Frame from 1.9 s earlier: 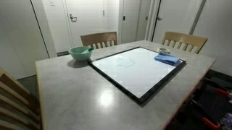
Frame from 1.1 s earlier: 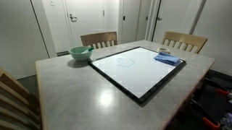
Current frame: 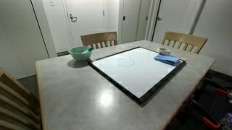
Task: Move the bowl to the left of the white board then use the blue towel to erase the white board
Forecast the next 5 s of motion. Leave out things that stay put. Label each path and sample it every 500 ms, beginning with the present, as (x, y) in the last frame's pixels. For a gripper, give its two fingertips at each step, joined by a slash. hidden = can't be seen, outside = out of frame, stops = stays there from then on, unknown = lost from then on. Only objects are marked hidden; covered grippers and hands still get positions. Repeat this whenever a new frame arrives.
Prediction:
gripper: outside (153, 5)/(152, 3) (151, 5)/(149, 4) (129, 6)/(125, 7) (113, 18)/(109, 19) (103, 25)/(100, 27) (101, 27)/(98, 30) (93, 37)/(89, 41) (88, 46)/(86, 51) (82, 49)/(80, 55) (81, 52)/(79, 59)

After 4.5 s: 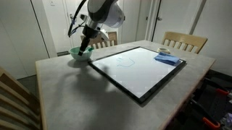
green bowl: (81, 53) (81, 53) (81, 53) (81, 54) (80, 55) (75, 57) (74, 60) (77, 63) (79, 66) (83, 69) (88, 71)
white marker with green cap: (87, 51) (87, 51) (87, 51) (87, 51) (87, 52) (84, 53) (83, 55) (86, 58) (89, 61) (93, 63) (98, 67)
gripper: (82, 49)/(80, 55) (80, 52)/(79, 59) (81, 54)/(80, 59) (81, 57)/(80, 58) (78, 56)/(77, 56) (71, 58)/(71, 58) (71, 61)/(70, 61) (71, 63)/(71, 64) (74, 68)/(74, 68) (77, 73)/(77, 73) (83, 75)/(82, 76)

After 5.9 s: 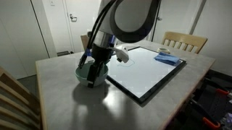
gripper: (95, 76)/(90, 86) (92, 63)/(86, 72) (101, 43)/(96, 48) (120, 35)/(114, 39) (138, 33)/(132, 39) (141, 33)/(135, 38) (145, 33)/(139, 39) (159, 37)/(153, 42) (166, 44)/(161, 49) (170, 47)/(166, 53) (171, 52)/(167, 56)

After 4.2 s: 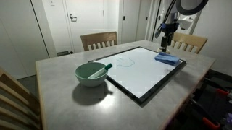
blue towel: (167, 58) (167, 58) (167, 58) (167, 58) (167, 58) (167, 58) (167, 58) (167, 58) (166, 58) (164, 57) (160, 56)
gripper: (168, 45)/(164, 51) (171, 48)/(167, 54) (170, 54)/(167, 58) (171, 55)/(170, 59) (173, 53)/(172, 57) (171, 50)/(170, 55) (169, 55)/(166, 59) (170, 57)/(166, 61) (167, 58)/(166, 60) (165, 58)/(164, 59) (160, 58)/(160, 58)

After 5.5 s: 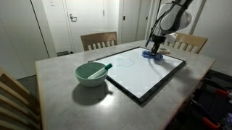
blue towel: (153, 55) (143, 54) (137, 54) (132, 55) (131, 55) (130, 56) (128, 57) (124, 59) (121, 61) (119, 61) (118, 62)
gripper: (153, 56)/(153, 57) (144, 55)/(143, 56) (137, 55)/(137, 55) (132, 55)/(132, 56) (131, 56)/(130, 57) (130, 57)/(130, 57) (128, 58)/(127, 59) (124, 60)/(124, 60) (121, 62)/(120, 62) (119, 62)/(118, 63) (118, 63)/(117, 64)

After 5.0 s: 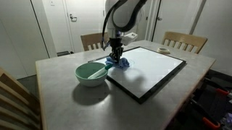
blue towel: (118, 62) (118, 64) (120, 65) (120, 65) (121, 65) (122, 64) (128, 62) (135, 60) (140, 59) (140, 59) (134, 61)
gripper: (118, 63)/(117, 64) (118, 65)/(117, 65) (120, 66)/(119, 67) (120, 66)/(119, 67) (120, 66)/(119, 67) (122, 65)/(122, 66) (128, 64)/(127, 65) (134, 62)/(134, 63) (143, 60)/(143, 60) (142, 60)/(142, 61) (135, 62)/(135, 63)

